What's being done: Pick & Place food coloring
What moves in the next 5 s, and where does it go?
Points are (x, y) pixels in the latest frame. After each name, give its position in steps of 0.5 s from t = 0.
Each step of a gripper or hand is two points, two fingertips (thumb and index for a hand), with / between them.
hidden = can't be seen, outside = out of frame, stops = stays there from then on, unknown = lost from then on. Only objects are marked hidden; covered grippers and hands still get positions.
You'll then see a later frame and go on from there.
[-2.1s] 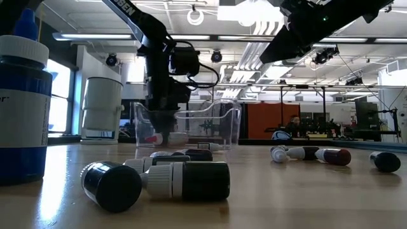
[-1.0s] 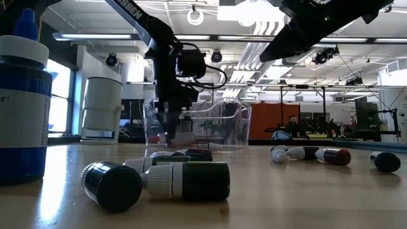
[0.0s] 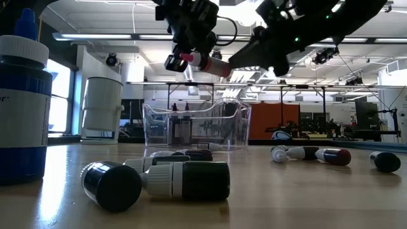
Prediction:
large red food coloring bottle: (209, 64) (208, 64) (209, 66) (211, 72) (213, 71) (215, 59) (218, 48) stops
robot's left gripper: (201, 66)/(206, 58) (200, 65)/(206, 56) (204, 64)/(210, 55) (211, 68)/(217, 59) (221, 58)/(225, 45) (187, 10)/(188, 3) (183, 26)/(182, 22) (190, 64)/(189, 60) (203, 40)/(204, 36) (207, 36)/(208, 31) (210, 35)/(211, 30)
robot's right gripper: (227, 69)/(227, 63) (218, 73)/(219, 64) (219, 75)/(219, 68) (223, 86)/(221, 80) (223, 76)/(224, 70) (230, 63)/(233, 60) (225, 57)/(227, 55) stops

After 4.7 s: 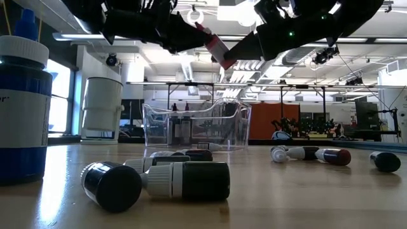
large red food coloring bottle: (217, 48) (217, 48) (218, 48) (218, 49) (218, 50) (190, 96) (164, 122) (165, 122) (166, 125) stops
robot's left gripper: (209, 41)/(210, 36) (210, 36)/(211, 31) (210, 36)/(211, 31) (210, 39)/(210, 36) (209, 39)/(210, 37) (186, 84)/(189, 83) (163, 106)/(167, 106) (164, 110)/(169, 111) (164, 110)/(170, 111) (172, 85)/(179, 85) (157, 23)/(154, 6)
robot's right gripper: (224, 56)/(225, 56) (224, 58)/(226, 58) (224, 58)/(226, 58) (224, 58)/(226, 58) (225, 60)/(228, 59) (235, 77)/(239, 71) (233, 77)/(237, 71) (232, 76)/(236, 70) (232, 75)/(235, 69) (231, 74)/(234, 69) (224, 55)/(223, 56)

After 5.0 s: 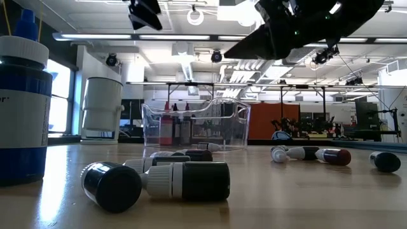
large blue food coloring bottle: (18, 105) (18, 105) (18, 105) (19, 106) (20, 106) (33, 105) (120, 77) (199, 53) (164, 107) (157, 123) (155, 124)
small purple dropper bottle: (210, 147) (210, 147) (210, 147) (210, 147) (210, 147) (210, 147) (210, 147) (210, 147) (210, 147) (204, 147) (192, 148)
robot's left gripper: (160, 27)/(158, 12) outside (60, 16)/outside (61, 58)/(6, 32) (59, 62)/(5, 37) (52, 62)/(17, 47) (132, 43)/(126, 39) (198, 29)/(204, 26) (164, 93)/(170, 93) (155, 110)/(162, 109) (156, 108)/(163, 108)

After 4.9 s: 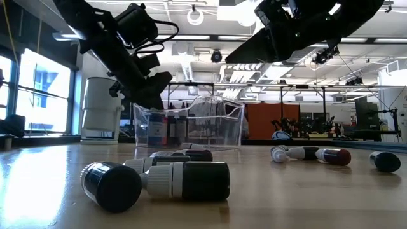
small dark brown dropper bottle: (303, 153) (303, 153) (303, 153) (303, 153) (302, 153) (290, 153) (282, 153) (289, 153) (292, 153) (287, 147) (244, 98)
small blue dropper bottle: (279, 155) (279, 155) (279, 155) (279, 155) (279, 155) (266, 155) (249, 156) stops
small dark green dropper bottle: (280, 151) (280, 151) (280, 151) (280, 151) (279, 151) (273, 151) (264, 151) (261, 151) stops
robot's left gripper: (156, 109)/(164, 109) (162, 81)/(169, 80) (157, 18)/(161, 12) (133, 28)/(129, 20) (143, 60)/(139, 58) stops
robot's right gripper: (226, 60)/(225, 61) (226, 60)/(225, 60) (226, 44)/(223, 49) (276, 81)/(266, 87) (311, 151)/(298, 148) (290, 159)/(282, 156) (265, 135)/(254, 133) (288, 161)/(271, 154) (293, 167)/(281, 161) (286, 163)/(281, 161) (206, 58)/(207, 60)

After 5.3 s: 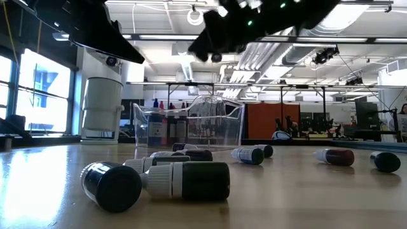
small dark brown dropper bottle: (204, 52) (205, 114) (201, 130) (197, 144) stops
robot's left gripper: (143, 59)/(140, 56) (143, 59)/(140, 56) (143, 59)/(139, 56) (142, 60)/(138, 56) (137, 61)/(131, 55) (137, 61)/(130, 55) (137, 61)/(131, 55) (134, 60)/(125, 53) (74, 18)/outside (136, 29)/(124, 12) (143, 39)/(136, 26)
robot's right gripper: (189, 58)/(191, 58) (195, 115)/(197, 115) (192, 105)/(196, 105) (194, 41)/(196, 44) (248, 76)/(246, 80) (262, 121)/(262, 119) (262, 125)/(261, 122) (257, 120)/(256, 118) (261, 123)/(260, 123) (261, 129)/(264, 128) (261, 157)/(264, 154)

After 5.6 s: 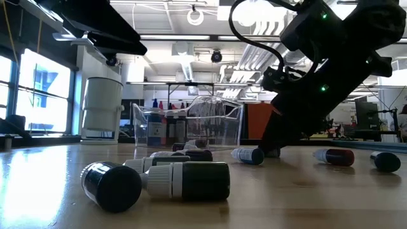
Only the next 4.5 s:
small dark green dropper bottle: (268, 151) (221, 74) (209, 112) (199, 142) stops
small purple dropper bottle: (186, 148) (186, 148) (186, 148) (186, 148) (186, 148) (186, 148) (189, 145) (203, 133) (202, 136) (201, 139)
human hand: outside outside outside (367, 161)/(362, 170) (369, 158)/(365, 166) (381, 154)/(378, 161) (376, 149)/(373, 155) outside outside outside
robot's left gripper: (145, 49)/(138, 37) (145, 48)/(139, 36) (147, 71)/(139, 63) (161, 95)/(160, 91) (177, 107)/(176, 105) (185, 146)/(185, 150) (187, 154)/(188, 156) (213, 123)/(215, 121) (225, 55)/(228, 55) (205, 121)/(208, 121)
robot's right gripper: (259, 156)/(261, 155) (211, 73)/(214, 72) (198, 107)/(200, 107) (196, 101)/(200, 100) (218, 52)/(219, 54) (274, 86)/(273, 90) (334, 144)/(330, 144) (329, 146)/(325, 146) (329, 146)/(325, 146) (325, 143)/(318, 142)

